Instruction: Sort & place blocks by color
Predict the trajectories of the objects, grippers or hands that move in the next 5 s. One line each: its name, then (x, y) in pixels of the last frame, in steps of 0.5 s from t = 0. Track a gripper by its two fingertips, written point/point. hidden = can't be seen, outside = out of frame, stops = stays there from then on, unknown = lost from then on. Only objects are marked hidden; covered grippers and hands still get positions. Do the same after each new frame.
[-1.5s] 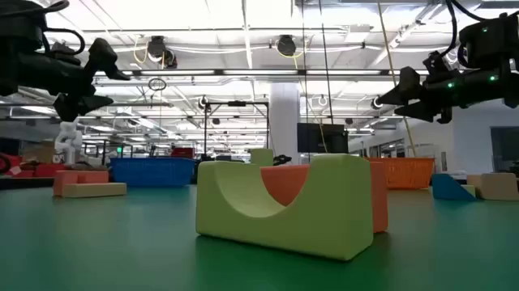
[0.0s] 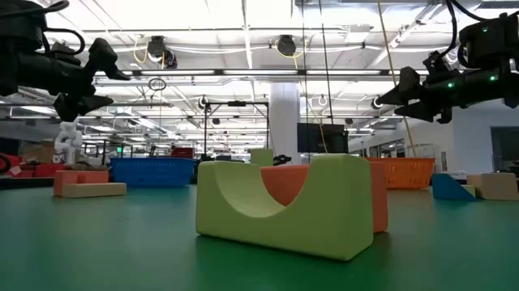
robot's right gripper: (380, 110)/(395, 120) (380, 110)/(395, 120) (380, 110)/(395, 120) (380, 104)/(395, 114) (380, 93)/(395, 105) (376, 74)/(385, 91) (368, 50)/(375, 65) (358, 65)/(366, 77) (354, 46)/(353, 68) outside/(349, 15) (349, 31)/(360, 54)

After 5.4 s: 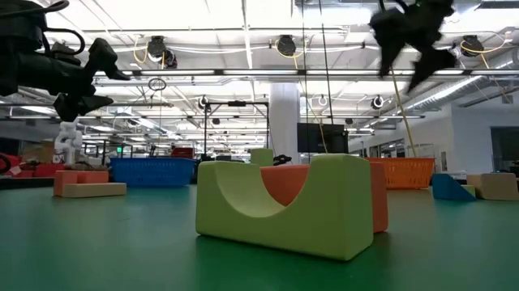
tan block: (497, 186) (497, 186) (497, 186) (501, 185) (503, 184) (475, 176) (430, 163) (384, 150) hidden hidden hidden
blue wedge block: (449, 188) (449, 188) (449, 188) (449, 188) (449, 188) (445, 188) (439, 187) (432, 187) stops
robot's right gripper: (386, 82)/(411, 96) (439, 122)/(493, 124) (455, 164)/outside (473, 193)/outside (484, 196)/(507, 199) (454, 191)/(474, 196) (343, 121)/(349, 130) (350, 127)/(356, 130) (354, 133)/(364, 136) (352, 132)/(365, 136) (348, 126)/(361, 131)

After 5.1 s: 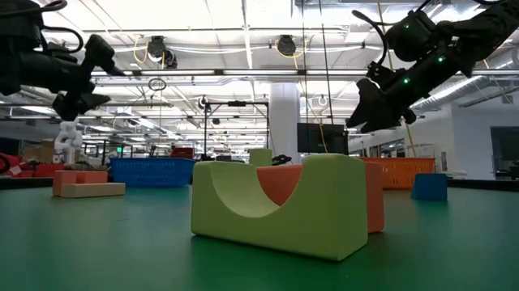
small red block: (92, 181) (92, 181) (92, 181) (92, 181) (92, 181) (92, 181) (93, 176) (135, 148) (174, 120) (160, 136) (165, 146)
robot's left gripper: (113, 97)/(127, 74) (135, 72)/(139, 45) (157, 67)/(157, 37) (123, 128)/(138, 108) (70, 161)/(103, 152) (75, 184)/(106, 181) (87, 180)/(99, 178) (128, 153)/(139, 148) (173, 121)/(182, 117) (159, 137)/(169, 135) (162, 145)/(174, 143)
robot's right gripper: (347, 126)/(361, 131) (346, 124)/(359, 129) (336, 103)/(349, 111) (335, 101)/(348, 109) stops

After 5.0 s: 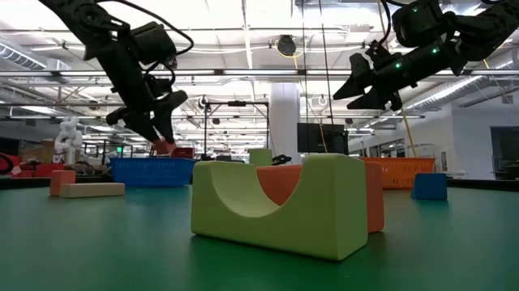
green cylinder block: (261, 167) (261, 167) (261, 167) (261, 167) (261, 167) (261, 167) hidden (285, 130) (309, 71) (317, 55) (326, 61)
robot's left gripper: (162, 145)/(174, 143) (157, 145)/(178, 140) (209, 107)/(225, 93) (240, 108)/(250, 95) (255, 127)/(268, 115) (257, 151)/(269, 147) (266, 160)/(273, 156) (287, 105)/(293, 94) (304, 55)/(309, 40) (311, 47)/(317, 34) (316, 59)/(321, 42)
robot's right gripper: (334, 98)/(347, 106) (334, 98)/(347, 106) (334, 98)/(347, 106) (334, 98)/(347, 107) (334, 98)/(347, 107) (334, 98)/(347, 107) (334, 98)/(347, 107) (334, 98)/(347, 107) (332, 93)/(345, 106) (327, 82)/(334, 106) (360, 40)/(348, 75)

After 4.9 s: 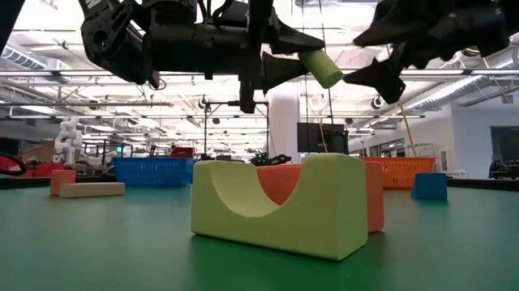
green cylinder block: (320, 66) (349, 40) (357, 49) (385, 62) (484, 49) hidden hidden hidden hidden hidden hidden
robot's left gripper: (315, 61)/(320, 45) (341, 34)/(348, 16) (349, 41)/(358, 21) (342, 73)/(361, 38) (320, 120)/(337, 102) (300, 144)/(316, 133) (300, 145)/(312, 140) (256, 157)/(271, 157) (226, 179)/(242, 179) (246, 172)/(260, 172) (247, 170)/(257, 172)
robot's right gripper: (355, 46)/(345, 79) (347, 34)/(334, 69) (339, 51)/(335, 65) (362, 74)/(360, 89) (497, 37)/(497, 64) outside outside outside outside outside outside

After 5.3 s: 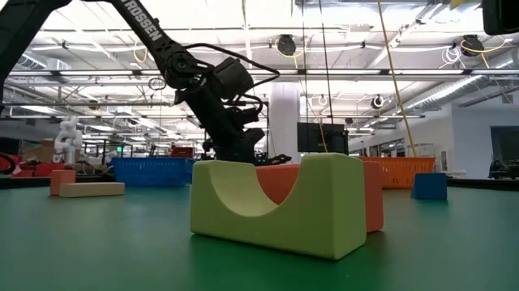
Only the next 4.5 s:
robot's left gripper: (247, 171)/(257, 173) (249, 180)/(258, 183) (250, 182)/(253, 183) (253, 175)/(257, 178) (249, 176)/(256, 179) (244, 178)/(249, 184) (247, 175)/(248, 182) (246, 167)/(247, 174) (248, 177)/(249, 182) (249, 185)/(248, 189)

